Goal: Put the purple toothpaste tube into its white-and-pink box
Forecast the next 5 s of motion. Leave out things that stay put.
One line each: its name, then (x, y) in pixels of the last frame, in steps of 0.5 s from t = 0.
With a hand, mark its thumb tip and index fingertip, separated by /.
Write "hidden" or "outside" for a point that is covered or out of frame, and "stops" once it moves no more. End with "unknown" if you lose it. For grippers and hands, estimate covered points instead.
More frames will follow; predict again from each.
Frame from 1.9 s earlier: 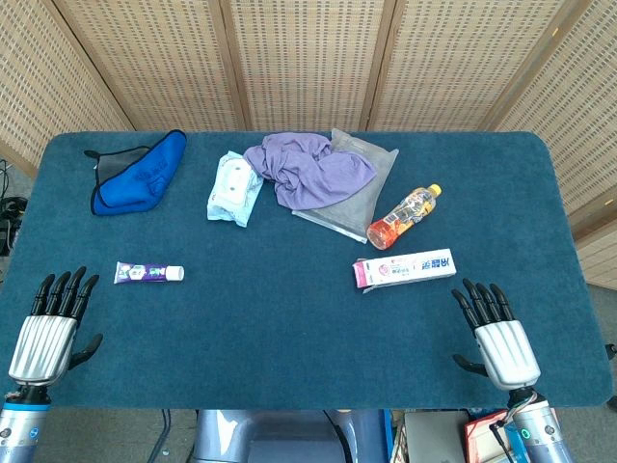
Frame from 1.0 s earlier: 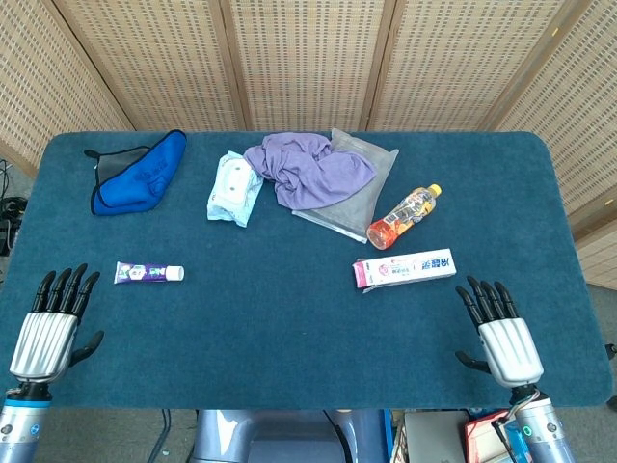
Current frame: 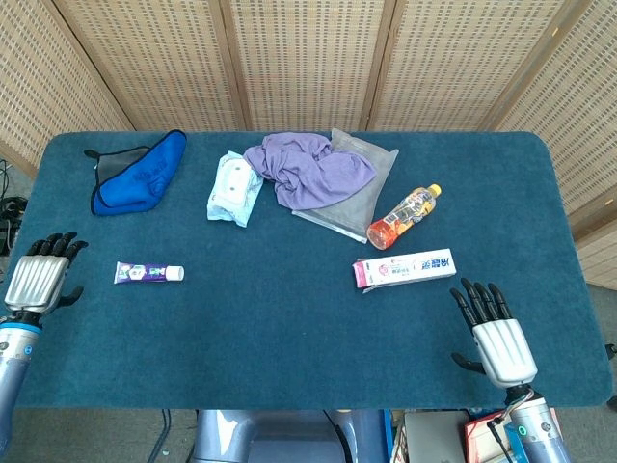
purple toothpaste tube: (148, 273) (148, 273) (148, 273) (148, 273) (148, 273) (148, 273) (152, 272) (154, 266) (147, 258) (144, 255) (152, 255)
left robot hand: (82, 287)/(87, 243) (99, 282)/(104, 247) (112, 280)/(119, 248) (125, 281)/(132, 252) (134, 283)/(142, 255) (140, 284)/(148, 258) (145, 282)/(151, 258) (146, 276)/(151, 254) (142, 269)/(145, 247) (142, 265)/(145, 243) (149, 264)/(152, 242)

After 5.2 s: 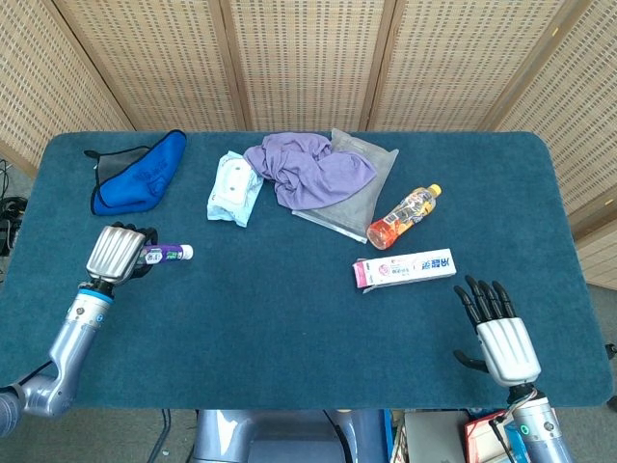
purple toothpaste tube: (154, 255) (162, 254) (160, 252) (165, 250) (166, 250) (169, 252) (169, 252) (171, 253) (170, 254) (174, 255) (196, 268)
white-and-pink toothpaste box: (405, 269) (405, 269) (405, 269) (405, 269) (405, 269) (405, 269) (405, 269) (406, 271) (411, 281) (401, 279) (377, 276)
left robot hand: (151, 264)/(154, 242) (158, 265)/(160, 242) (156, 263)/(156, 240) (160, 261)/(160, 238) (161, 262)/(162, 239) (164, 263)/(165, 240) (164, 264)/(165, 240) (165, 264)/(167, 241) (164, 265)/(166, 242) (168, 267)/(170, 244) (188, 279)/(192, 256)
right robot hand: (454, 351)/(455, 287) (452, 352)/(452, 287) (440, 342)/(436, 278) (419, 318)/(410, 259) (411, 305)/(403, 255) (406, 299)/(398, 249) (403, 296)/(396, 246) (405, 295)/(399, 248) (408, 297)/(408, 262) (397, 295)/(398, 262) (373, 293)/(375, 257)

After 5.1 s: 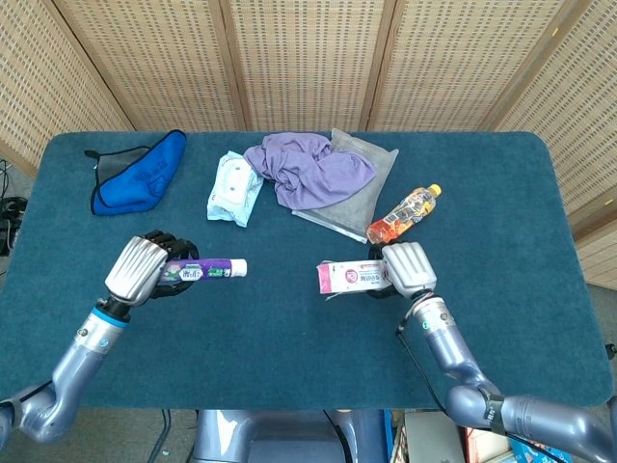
purple toothpaste tube: (201, 270) (226, 285) (240, 284) (248, 282) (252, 283) (251, 284) (258, 281) (261, 281) (263, 282) (267, 283) (272, 285)
white-and-pink toothpaste box: (372, 275) (356, 272) (350, 273) (349, 274) (350, 274) (348, 273) (343, 275) stops
left robot hand: (192, 282)/(197, 258) (216, 296)/(223, 272) (231, 296)/(237, 273) (239, 294)/(244, 270) (243, 295)/(249, 272) (242, 295)/(248, 272) (248, 293)/(254, 270) (251, 293)/(257, 270) (253, 295)/(259, 271) (257, 297)/(263, 272) (262, 298)/(268, 273)
right robot hand: (368, 292)/(370, 257) (352, 290)/(356, 254) (345, 291)/(349, 254) (341, 292)/(345, 255) (340, 292)/(345, 256) (340, 291)/(345, 254) (336, 294)/(340, 256) stops

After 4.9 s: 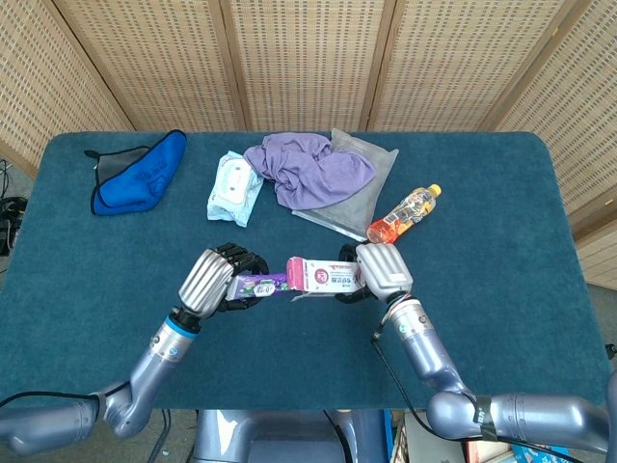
purple toothpaste tube: (271, 285) (277, 285) (286, 286) (291, 286) (294, 281) (297, 274) (309, 262) (344, 248) (375, 247) hidden hidden
white-and-pink toothpaste box: (344, 277) (341, 279) (339, 281) (336, 280) (335, 279) (338, 276) (348, 270) (371, 258) (398, 256) (424, 280) (443, 314)
left robot hand: (261, 298)/(267, 273) (269, 298)/(274, 273) (277, 299)/(283, 270) (281, 301)/(288, 263) (278, 293)/(284, 259) (275, 286)/(282, 257) (260, 282)/(270, 254) (231, 274)/(240, 246) (205, 267)/(213, 238) (172, 274)/(179, 245) (142, 287)/(148, 258)
right robot hand: (335, 296)/(340, 258) (331, 298)/(336, 260) (328, 300)/(333, 260) (327, 300)/(332, 260) (328, 298)/(334, 258) (330, 295)/(339, 257) (340, 287)/(353, 251) (362, 275)/(378, 239) (388, 272)/(404, 238) (416, 297)/(430, 263) (439, 331)/(448, 298)

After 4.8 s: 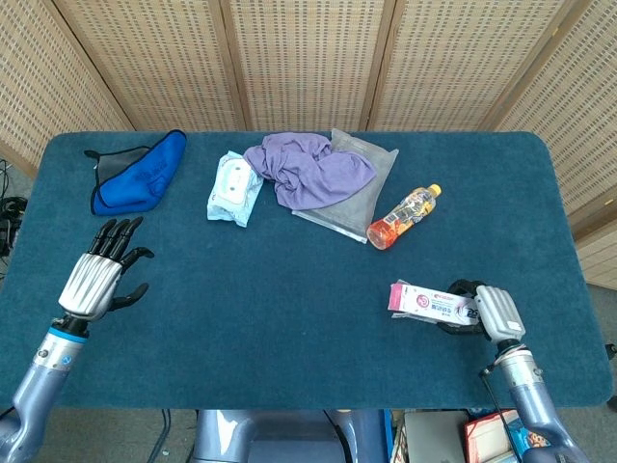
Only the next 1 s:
white-and-pink toothpaste box: (440, 306) (449, 326) (443, 328)
left robot hand: (148, 285)/(154, 256) (134, 291)/(140, 261) (117, 306)/(118, 256)
right robot hand: (437, 324)/(448, 291) (443, 342)/(448, 309) (451, 345)/(453, 289)

